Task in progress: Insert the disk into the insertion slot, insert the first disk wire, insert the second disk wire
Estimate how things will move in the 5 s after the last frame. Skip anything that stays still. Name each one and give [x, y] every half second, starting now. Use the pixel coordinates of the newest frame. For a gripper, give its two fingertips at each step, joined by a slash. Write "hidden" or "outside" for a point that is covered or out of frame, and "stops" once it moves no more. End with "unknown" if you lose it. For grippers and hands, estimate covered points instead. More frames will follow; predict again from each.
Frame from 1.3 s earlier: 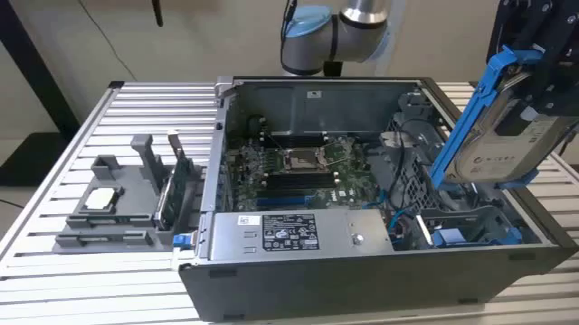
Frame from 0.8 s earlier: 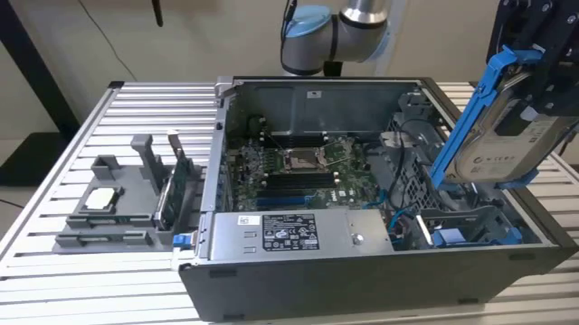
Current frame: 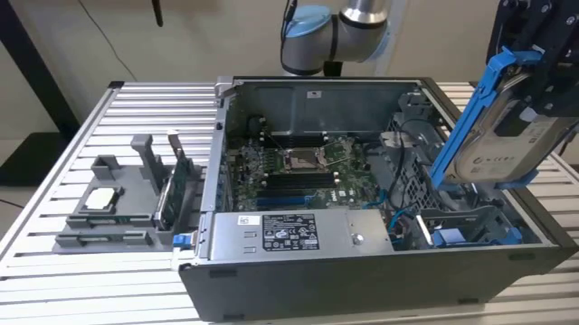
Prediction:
hard disk in blue caddy: [515, 125] [513, 130] [510, 134] [508, 138] [505, 142] [503, 145] [502, 149] [499, 152] [497, 156] [495, 159] [495, 163]
gripper: [489, 120]/[503, 134] [487, 124]/[500, 138] [485, 128]/[498, 143] [483, 132]/[496, 146] [481, 135]/[494, 149] [479, 138]/[491, 153] [477, 142]/[489, 156] [475, 145]/[487, 159] [473, 149]/[485, 164] [471, 153]/[482, 168] [473, 156]/[484, 170]

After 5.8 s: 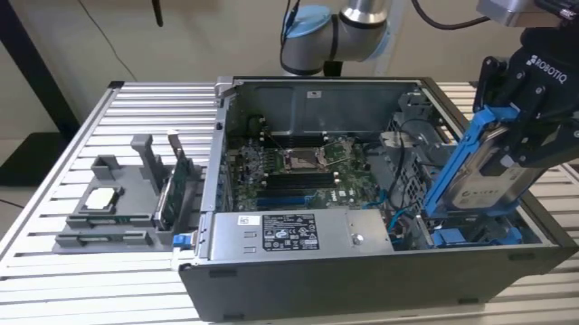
hard disk in blue caddy: [499, 166] [499, 169] [499, 172] [498, 174] [496, 177] [495, 180] [493, 183] [491, 185] [490, 187] [488, 189] [486, 191]
gripper: [478, 158]/[490, 173] [479, 161]/[490, 176] [475, 166]/[487, 180] [476, 168]/[487, 182] [476, 171]/[487, 185] [474, 174]/[485, 189] [471, 178]/[482, 193] [468, 183]/[478, 198] stops

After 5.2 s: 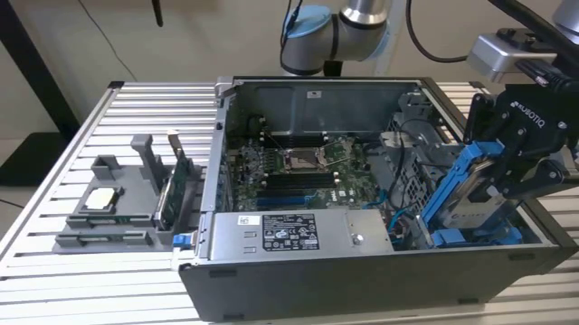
hard disk in blue caddy: [486, 191] [472, 211] [457, 231] [449, 243] stops
gripper: [467, 185]/[477, 199] [466, 184]/[477, 200] [464, 180]/[481, 203] [464, 180]/[481, 203] [464, 179]/[481, 203] [466, 175]/[484, 199] [464, 171]/[480, 194] [457, 162]/[472, 183] [451, 154]/[466, 175] stops

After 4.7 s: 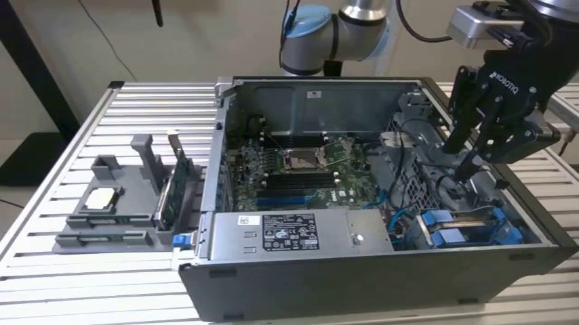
gripper: [450, 152]/[464, 172] [449, 151]/[463, 171] [449, 151]/[463, 171] [452, 156]/[467, 176] [457, 162]/[473, 184] [460, 162]/[474, 183] [458, 162]/[473, 184] [458, 162]/[473, 184] [456, 165]/[468, 182] stops

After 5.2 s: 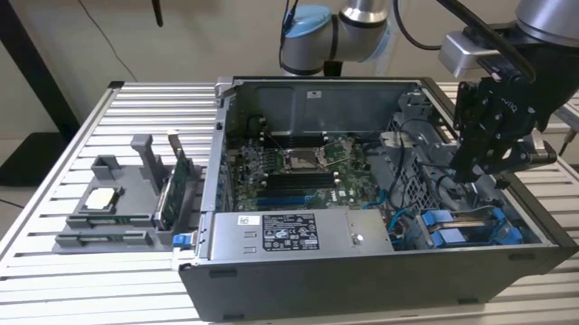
gripper: [458, 167]/[467, 180] [459, 167]/[467, 180] [460, 170]/[465, 177] [460, 170]/[465, 177] [461, 171]/[465, 176] [461, 172]/[465, 177] [462, 173]/[465, 179] [462, 175]/[466, 180] stops

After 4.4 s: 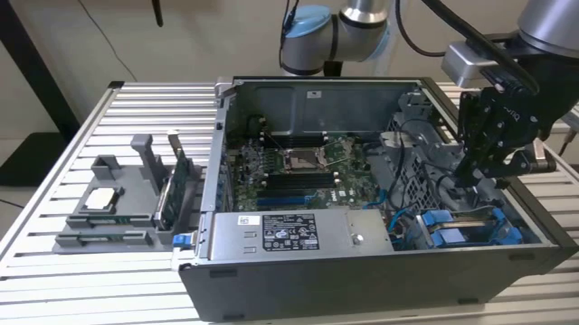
gripper: [463, 177]/[467, 183] [463, 177]/[467, 183] [465, 178]/[469, 184] [467, 180]/[471, 186] [468, 181]/[472, 187] [469, 183]/[472, 189] [469, 184]/[472, 190] [468, 185]/[472, 190] [469, 186]/[473, 192] [472, 188]/[475, 194] [475, 191]/[479, 196]

